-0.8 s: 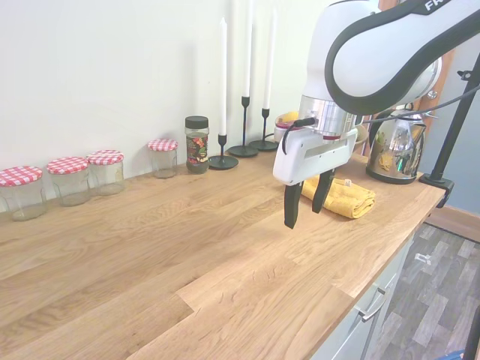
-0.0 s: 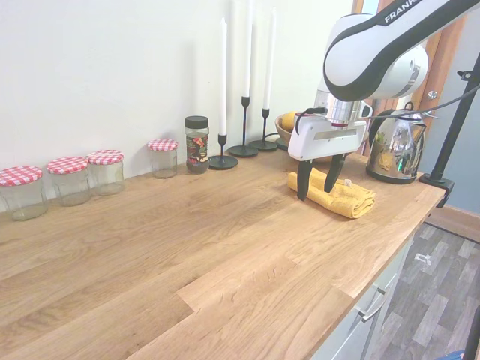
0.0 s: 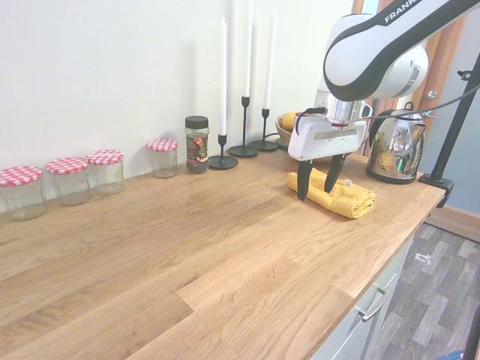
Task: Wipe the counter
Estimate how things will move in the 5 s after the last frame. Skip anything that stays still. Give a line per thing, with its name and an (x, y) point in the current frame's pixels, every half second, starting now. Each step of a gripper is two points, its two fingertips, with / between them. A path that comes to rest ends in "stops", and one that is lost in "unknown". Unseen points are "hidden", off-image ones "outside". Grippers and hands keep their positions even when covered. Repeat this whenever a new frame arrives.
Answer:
yellow folded towel: (333, 193) (333, 193) (333, 193) (332, 193) (329, 194) (321, 194) (317, 194) (315, 193) (287, 200) (267, 216) (247, 232)
robot gripper: (301, 199)/(327, 191) (321, 193)/(344, 188) (327, 195)/(350, 189) (326, 196)/(350, 190) (325, 198)/(346, 191) (322, 199)/(336, 190) (320, 198)/(331, 188) (319, 195)/(329, 185) (290, 205)/(300, 195) (270, 221)/(279, 209) (251, 237)/(260, 223)

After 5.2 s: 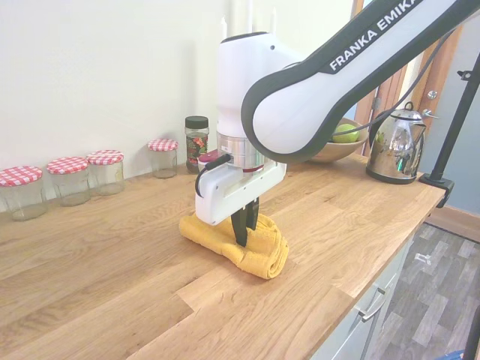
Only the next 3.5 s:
yellow folded towel: (237, 241) (275, 212) (308, 195) (316, 192) (320, 191) (328, 192) (336, 193) (341, 193)
robot gripper: (241, 245)/(251, 230) (279, 217)/(288, 205) (312, 201)/(322, 190) (320, 198)/(331, 187) (322, 197)/(334, 188) (328, 196)/(344, 188) (333, 194)/(355, 189) (337, 193)/(361, 190)

